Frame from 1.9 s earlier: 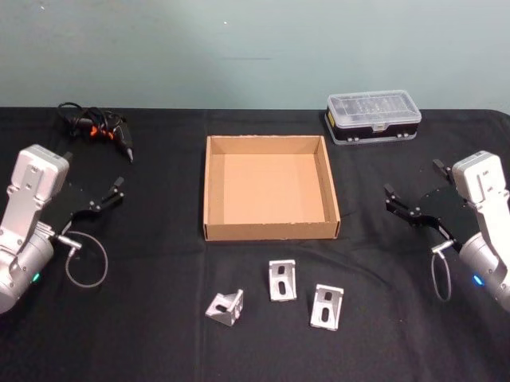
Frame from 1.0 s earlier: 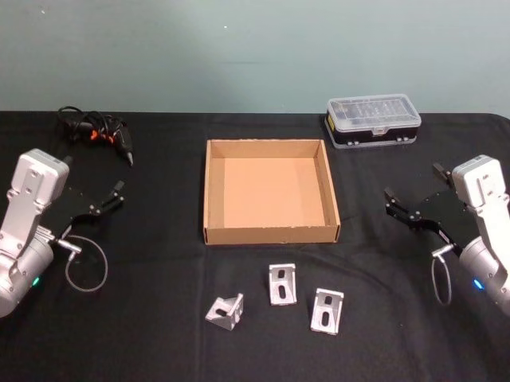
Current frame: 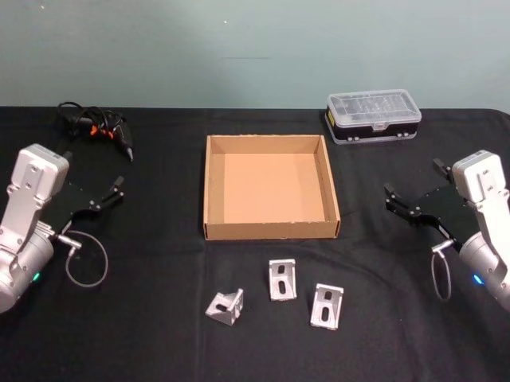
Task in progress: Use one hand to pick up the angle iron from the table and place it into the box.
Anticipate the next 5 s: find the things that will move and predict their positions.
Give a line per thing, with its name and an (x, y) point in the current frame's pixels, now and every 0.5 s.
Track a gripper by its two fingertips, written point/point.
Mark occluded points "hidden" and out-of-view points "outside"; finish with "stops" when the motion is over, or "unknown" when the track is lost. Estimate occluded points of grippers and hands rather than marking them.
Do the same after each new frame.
robot's right gripper: (390, 190)/(435, 165) (390, 183)/(437, 159) (379, 199)/(419, 165) (354, 257)/(375, 216) (343, 287)/(361, 248) (328, 303)/(344, 262) (324, 319)/(338, 277) (322, 316)/(337, 275) (323, 312)/(336, 276) (328, 302)/(334, 287) (331, 294)/(334, 289)

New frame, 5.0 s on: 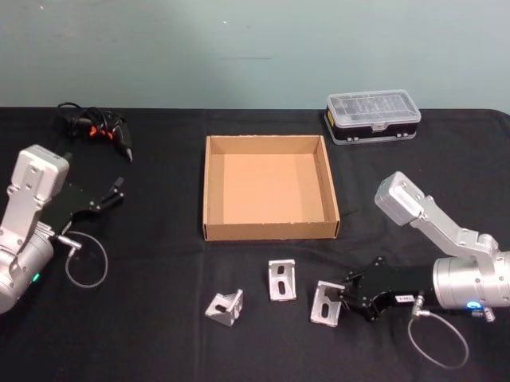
silver angle bracket: (328, 303) (325, 238) (315, 194) (300, 189) (299, 193) (297, 203) stops
robot's right gripper: (331, 294)/(334, 289) (331, 224)/(335, 219) (324, 179)/(329, 175) (306, 179)/(310, 176) (304, 188)/(308, 184) (300, 190)/(314, 176) (297, 188)/(325, 158) (295, 216)/(318, 173) (287, 267)/(299, 220) (283, 280)/(296, 236) (276, 286)/(289, 243)

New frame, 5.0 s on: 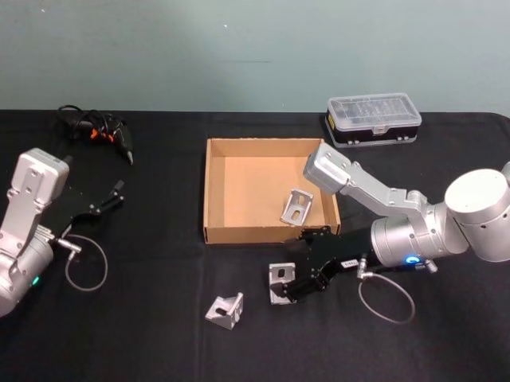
silver angle bracket: (282, 282) (282, 282) (282, 282) (280, 282) (278, 282) (272, 239) (265, 185) (250, 184) (253, 198) (255, 207) (255, 207)
robot's right gripper: (276, 286)/(289, 243) (276, 284)/(289, 242) (276, 283)/(286, 251) (279, 274)/(282, 261) (280, 269)/(282, 265) (281, 212)/(283, 208) (269, 169)/(272, 165) (253, 174)/(256, 171) (256, 188)/(259, 185) (255, 195)/(263, 185) (255, 183)/(277, 155)

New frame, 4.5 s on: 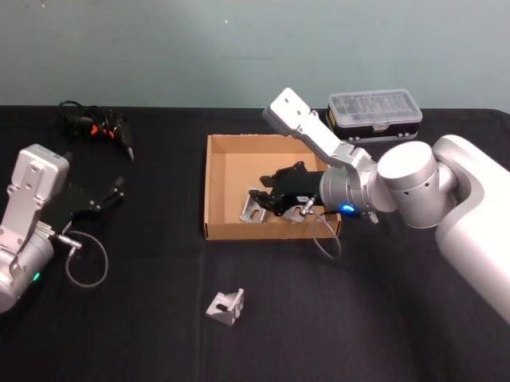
silver angle bracket: (226, 309) (226, 309) (226, 309) (226, 309) (226, 309) (226, 309) (226, 309) (226, 309) (226, 309) (229, 289) (251, 212)
robot's right gripper: (255, 195)/(263, 185) (255, 183)/(277, 155) (250, 202)/(276, 160) (254, 250)/(281, 208) (241, 303)/(267, 259) (231, 324)/(256, 277) (224, 325)/(249, 279) (222, 327)/(245, 283) (222, 321)/(236, 294) (225, 312)/(236, 291) (248, 220)/(263, 200)

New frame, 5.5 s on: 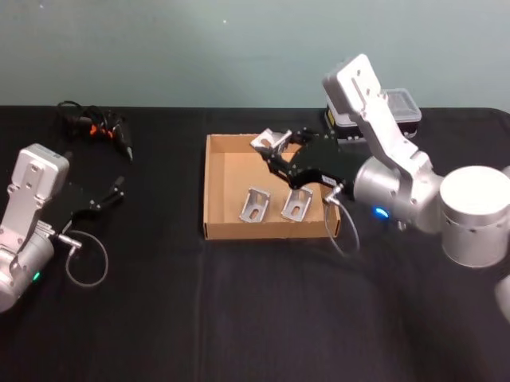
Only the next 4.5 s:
silver angle bracket: (272, 144) (270, 148) (271, 155) (272, 163) (274, 171) (275, 181) stops
robot's right gripper: (267, 154)/(284, 138) (265, 155)/(281, 142) (264, 162)/(279, 150) (266, 168)/(281, 157) (269, 175)/(284, 164) (267, 179)/(286, 165) (264, 174)/(297, 150) (272, 155)/(309, 127) (312, 172)/(353, 143) (336, 179)/(380, 151)

